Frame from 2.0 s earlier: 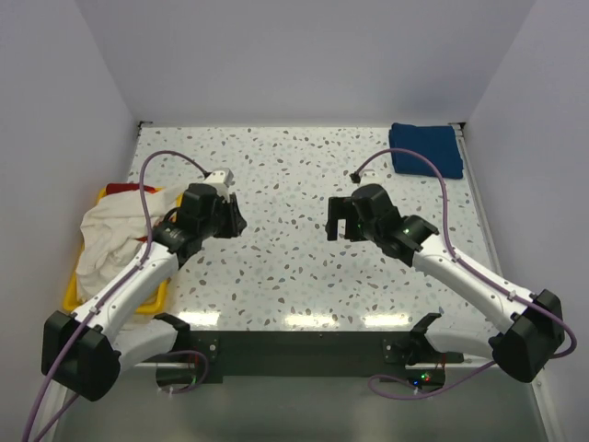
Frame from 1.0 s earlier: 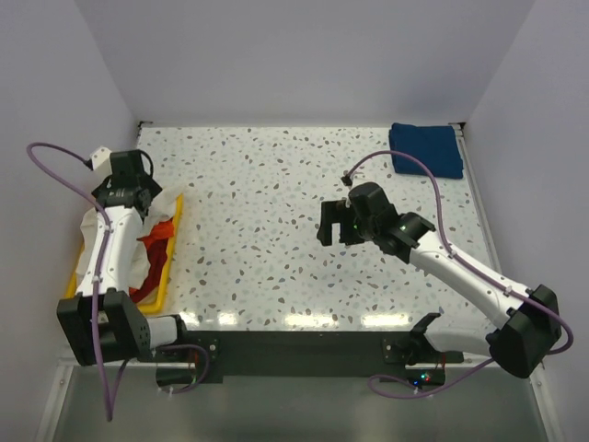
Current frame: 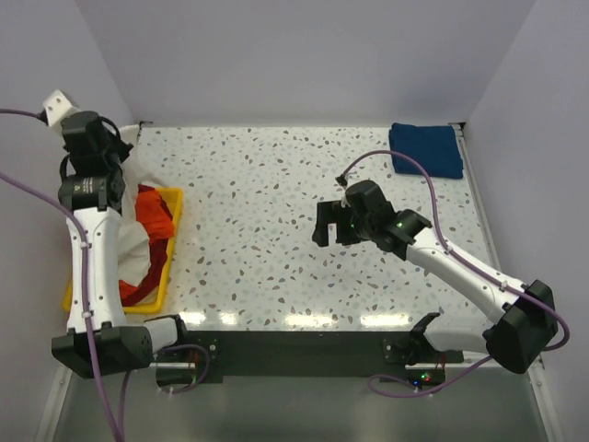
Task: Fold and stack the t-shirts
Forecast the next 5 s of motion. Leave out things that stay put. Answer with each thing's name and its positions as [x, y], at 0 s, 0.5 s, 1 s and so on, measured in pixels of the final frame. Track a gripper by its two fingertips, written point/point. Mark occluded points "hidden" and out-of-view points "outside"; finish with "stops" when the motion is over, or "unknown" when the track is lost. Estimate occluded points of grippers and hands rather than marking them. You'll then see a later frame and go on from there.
cream t-shirt: [121, 210] [165, 152] [276, 156] [282, 211] [282, 212] [282, 210] [289, 205] [309, 200] stops
robot's left gripper: [115, 141]/[115, 141] [167, 52]/[167, 52] [252, 80]/[252, 80] [260, 163]/[260, 163] [262, 179]/[262, 179] [266, 170]/[266, 170] [271, 146]/[274, 145] [292, 192]/[302, 191] [329, 240]/[340, 243] [333, 235]/[344, 238] [334, 231]/[334, 231]
robot's right gripper: [314, 237]/[343, 233] [312, 234]/[341, 229] [318, 226]/[348, 221] [312, 219]/[341, 215] [285, 222]/[308, 216] [260, 220]/[279, 210] [297, 163]/[297, 163] [348, 140]/[348, 140] [354, 147]/[354, 147] stops

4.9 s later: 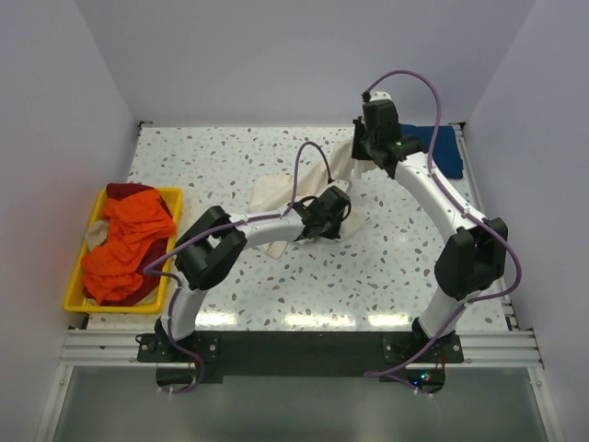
cream t-shirt: [309, 198] [314, 190] [325, 173] [316, 181] [295, 85] [304, 119] [306, 176] stops
robot's left gripper: [335, 231]/[335, 231] [303, 198]/[303, 198] [220, 151]/[220, 151] [220, 110]/[220, 110] [205, 26]/[205, 26] [207, 146]/[213, 144] [199, 223]/[213, 215] [206, 214]/[218, 205] [199, 209]/[211, 199] [191, 198]/[201, 190] [194, 201]/[202, 195]
robot's right gripper: [357, 148]/[357, 148] [377, 137]/[377, 137] [439, 102]/[439, 102] [415, 88]/[415, 88] [384, 35]/[384, 35] [387, 149]/[404, 152] [374, 234]/[399, 244] [367, 218]/[386, 227] [363, 221]/[381, 229] [358, 220]/[374, 228] [357, 221]/[373, 228]

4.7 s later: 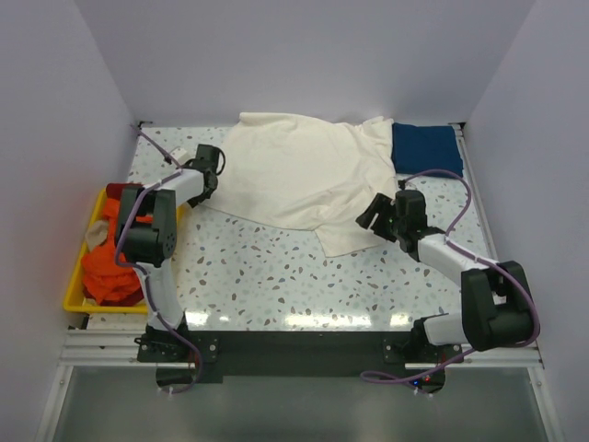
cream t-shirt: [306, 176] [306, 177] [306, 178] [306, 181] [306, 184] [309, 193] [311, 208] [311, 205] [311, 204] [311, 214] [312, 224]
robot's left gripper: [191, 201]/[200, 193] [200, 197]/[200, 197] [204, 204]/[204, 204] [202, 212]/[202, 212] [200, 217]/[200, 217] [197, 231]/[197, 231] [196, 245]/[196, 245] [203, 222]/[203, 222] [203, 219]/[203, 219] [190, 258]/[200, 249] [188, 279]/[197, 269]
robot's right gripper: [358, 219]/[374, 227] [358, 221]/[373, 229] [365, 227]/[381, 235] [373, 233]/[385, 238] [382, 236]/[382, 236] [405, 249]/[405, 249] [409, 273]/[409, 273] [402, 247]/[402, 247] [403, 235]/[403, 235] [399, 273]/[406, 276] [397, 276]/[404, 280]

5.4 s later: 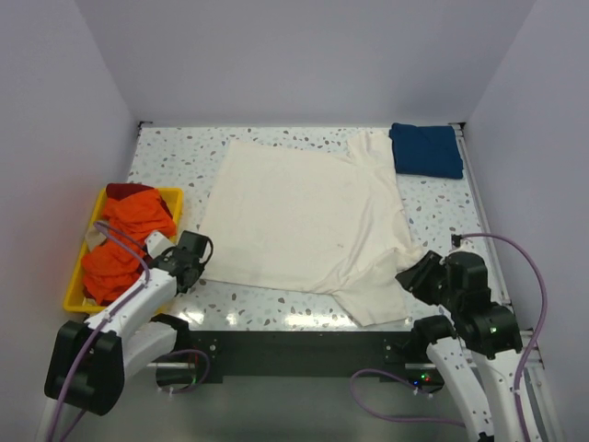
cream t-shirt: [312, 224] [312, 224] [312, 224] [312, 224] [312, 224] [313, 222] [314, 220] [314, 214] [311, 203] stops
robot's left gripper: [186, 278]/[192, 272] [191, 266]/[191, 266] [197, 258]/[197, 258] [197, 257]/[197, 256] [197, 254]/[197, 254] [194, 251]/[194, 251] [193, 248]/[193, 248] [204, 221]/[204, 221] [207, 205]/[208, 205] [207, 201]/[207, 201] [210, 196]/[210, 196]
robot's right gripper: [398, 275]/[406, 280] [399, 280]/[412, 290] [392, 286]/[404, 295] [389, 276]/[396, 281] [397, 279]/[397, 279] [405, 278]/[405, 278] [408, 287]/[408, 287] [396, 249]/[396, 249] [391, 214]/[391, 214] [400, 206]/[400, 206] [401, 207]/[401, 207]

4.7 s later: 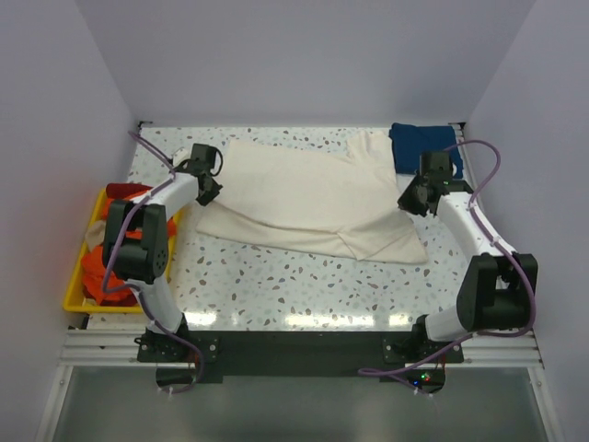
robot's left gripper: [210, 198]/[210, 198] [207, 195]/[207, 195] [206, 195]/[212, 190] [196, 218]/[210, 204] [205, 228]/[219, 214] [207, 226]/[221, 213] [208, 227]/[222, 213] stops
robot's right gripper: [402, 206]/[402, 206] [404, 207]/[404, 207] [400, 209]/[406, 214] [393, 218]/[409, 230] [388, 236]/[398, 244] [384, 238]/[392, 246] [384, 238]/[389, 242] [385, 239]/[386, 241] [383, 222]/[383, 222] [372, 198]/[372, 198] [364, 181]/[364, 181]

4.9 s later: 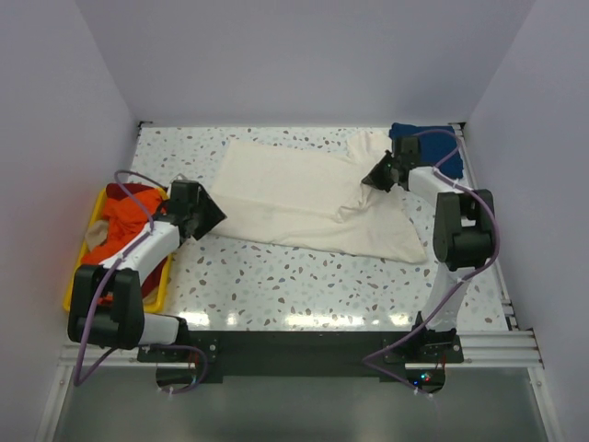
cream t-shirt: [311, 199] [311, 199] [311, 199] [311, 199] [311, 199] [311, 199] [310, 199] [308, 206] [306, 218] [306, 227] [306, 227]
robot's left gripper: [211, 228]/[224, 217] [211, 229]/[225, 217] [211, 229]/[225, 217] [208, 228]/[221, 216] [200, 234]/[212, 222] [202, 232]/[206, 228] [204, 230]/[204, 230] [196, 244]/[196, 244] [189, 262]/[193, 257] [193, 214]/[205, 203] [237, 216]/[249, 209]
robot's right gripper: [365, 181]/[365, 181] [360, 172]/[367, 178] [356, 188]/[359, 189] [372, 219]/[377, 222] [382, 233]/[396, 243] [391, 248]/[405, 262] [409, 256]/[411, 259] [418, 245]/[418, 245] [415, 254]/[425, 267] [403, 217]/[415, 229] [399, 199]/[406, 203]

